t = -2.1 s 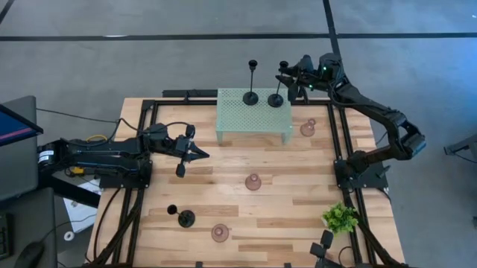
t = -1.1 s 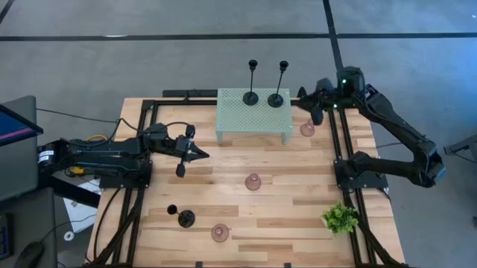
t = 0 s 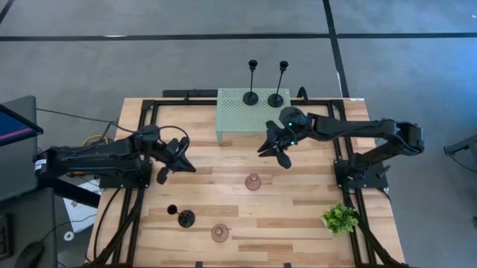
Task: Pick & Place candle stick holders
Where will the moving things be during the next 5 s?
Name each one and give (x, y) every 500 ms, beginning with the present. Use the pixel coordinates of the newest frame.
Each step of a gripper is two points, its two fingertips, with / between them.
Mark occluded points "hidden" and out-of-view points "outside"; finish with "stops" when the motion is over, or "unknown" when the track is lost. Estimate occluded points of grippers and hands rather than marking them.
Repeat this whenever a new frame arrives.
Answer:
robot's left gripper: (195, 170)/(195, 171) (186, 182)/(186, 182) (185, 194)/(185, 194) (181, 203)/(181, 203) (178, 209)/(178, 209) (180, 210)/(179, 211) (183, 210)/(181, 215) (181, 214)/(176, 221) (185, 211)/(181, 217) (184, 212)/(182, 216) (187, 209)/(187, 209)
robot's right gripper: (259, 156)/(258, 153) (255, 158)/(254, 154) (254, 160)/(253, 157) (252, 158)/(251, 155) stops

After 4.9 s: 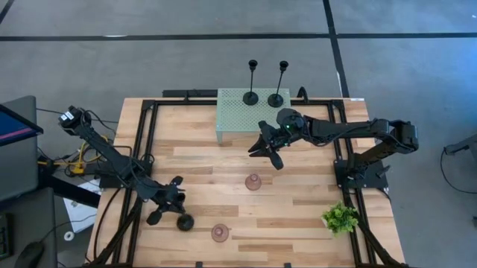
black metal candlestick holder: (183, 213) (194, 196) (205, 170) (216, 135) (227, 100) (228, 89) stops
robot's left gripper: (185, 212)/(184, 213) (195, 196)/(195, 196) (206, 166)/(206, 167) (219, 130)/(219, 131) (227, 95)/(227, 95) (226, 86)/(227, 87) (226, 84)/(226, 85) (228, 85)/(228, 86) (228, 84)/(229, 86) (226, 80)/(228, 84) (217, 88)/(220, 93)
robot's right gripper: (249, 156)/(248, 153) (253, 158)/(252, 155) (264, 156)/(263, 153) (277, 167)/(276, 163) (292, 167)/(291, 166) stops

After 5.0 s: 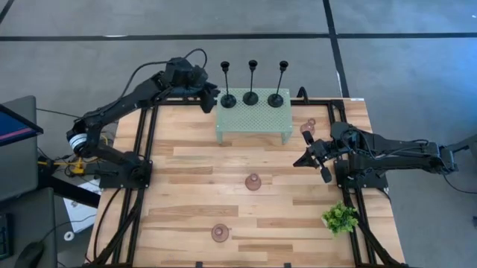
robot's left gripper: (217, 88)/(220, 93) (221, 111)/(222, 113) (219, 137)/(219, 137) (211, 157)/(211, 157) (211, 158)/(211, 159) (211, 158)/(211, 158) (210, 160)/(210, 160) stops
robot's right gripper: (294, 166)/(294, 166) (294, 166)/(294, 166) (294, 166)/(294, 166) (291, 154)/(291, 154) (287, 154)/(287, 154) (286, 146)/(286, 146) (302, 138)/(302, 138) (311, 142)/(311, 142) (310, 141)/(315, 140) (302, 132)/(314, 130) (300, 123)/(313, 122)

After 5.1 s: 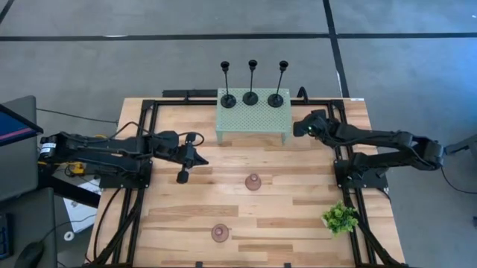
pink glass candlestick holder: hidden hidden hidden hidden hidden (306, 112) (288, 109) (278, 112) stops
robot's right gripper: (300, 122)/(313, 121) (300, 120)/(312, 119) (299, 120)/(310, 119) (305, 121)/(310, 120) (314, 119)/(319, 119) (308, 107)/(313, 106) (286, 107)/(291, 104) (274, 113)/(278, 109) stops

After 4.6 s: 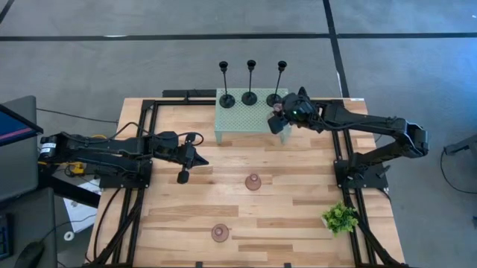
robot's left gripper: (208, 163)/(208, 163) (208, 163)/(208, 163) (208, 163)/(208, 163) (208, 163)/(208, 163) (208, 163)/(208, 163) (208, 163)/(208, 163) (208, 163)/(208, 163) (208, 163)/(208, 163) (208, 165)/(208, 165) (212, 175)/(212, 175) (223, 180)/(223, 180)
robot's right gripper: (274, 113)/(278, 110) (273, 112)/(278, 109) (273, 112)/(278, 109) (273, 113)/(278, 110) (271, 114)/(275, 111) (272, 114)/(277, 110) (270, 115)/(279, 108) (274, 121)/(282, 111) (283, 134)/(283, 133) (277, 153)/(277, 153) (286, 162)/(286, 162)

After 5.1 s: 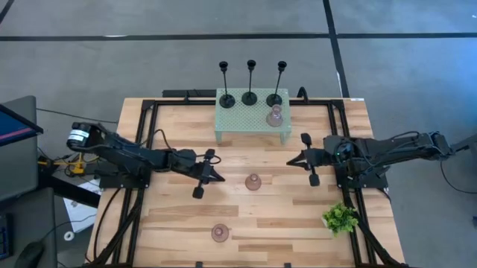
robot's left gripper: (225, 181)/(225, 181) (227, 177)/(227, 177) (233, 173)/(233, 173) (238, 171)/(237, 172) (240, 166)/(238, 175) (240, 161)/(239, 173) (240, 160)/(239, 173) (246, 166)/(245, 178) (254, 172)/(251, 184) (259, 173)/(257, 185) (259, 175)/(257, 183)
robot's right gripper: (287, 164)/(287, 164) (286, 165)/(286, 165) (285, 155)/(285, 155) stops

